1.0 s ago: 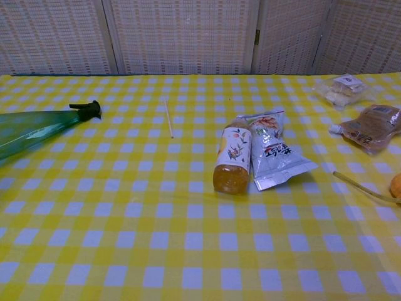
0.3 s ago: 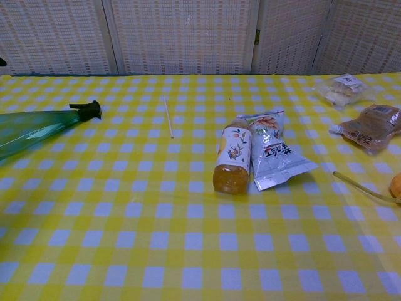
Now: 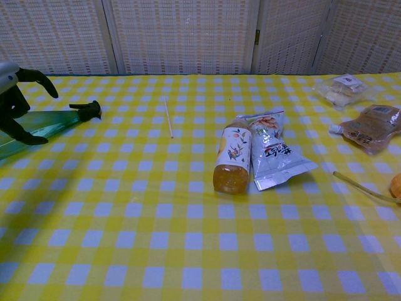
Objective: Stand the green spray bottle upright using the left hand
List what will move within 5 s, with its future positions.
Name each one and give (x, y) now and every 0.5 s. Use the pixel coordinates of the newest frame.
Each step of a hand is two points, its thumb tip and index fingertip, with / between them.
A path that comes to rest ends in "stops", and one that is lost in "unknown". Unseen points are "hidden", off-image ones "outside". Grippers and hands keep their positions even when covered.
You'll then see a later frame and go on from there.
green spray bottle: (26, 129) (26, 129) (26, 129) (26, 129) (25, 130) (18, 128) (32, 96) (55, 64) (32, 66) (43, 81) (49, 88)
left robot hand: (46, 141)/(56, 97) (76, 119)/(81, 87) (70, 114)/(74, 92) (66, 117)/(68, 100) (63, 123)/(64, 107) (54, 125)/(55, 105) (57, 86)/(57, 61) (47, 36)/(43, 14) outside (32, 58)/(16, 34) (34, 61)/(17, 35)

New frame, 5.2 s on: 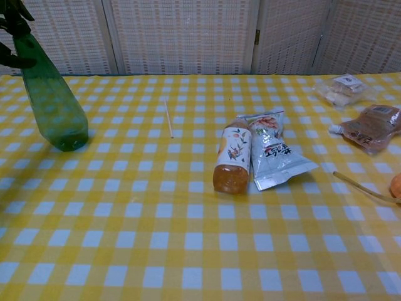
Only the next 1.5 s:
left robot hand: (36, 63)/(18, 36) (37, 71)/(10, 26) (33, 70)/(5, 24) outside

